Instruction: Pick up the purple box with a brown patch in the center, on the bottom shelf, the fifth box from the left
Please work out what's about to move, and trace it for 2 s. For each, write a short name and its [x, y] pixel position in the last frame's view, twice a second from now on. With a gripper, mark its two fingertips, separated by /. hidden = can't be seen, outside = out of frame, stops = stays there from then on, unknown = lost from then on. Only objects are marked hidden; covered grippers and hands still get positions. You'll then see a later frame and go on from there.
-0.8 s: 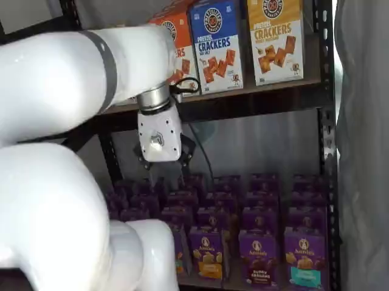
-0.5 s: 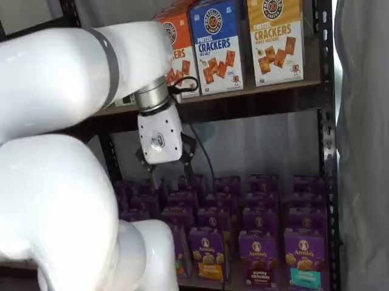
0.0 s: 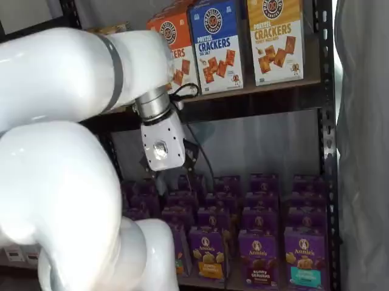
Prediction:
gripper: [164, 189]/[193, 184] [171, 197]/[199, 194] [181, 210]/[208, 210] [193, 226]/[219, 227] [205, 239]/[230, 239]

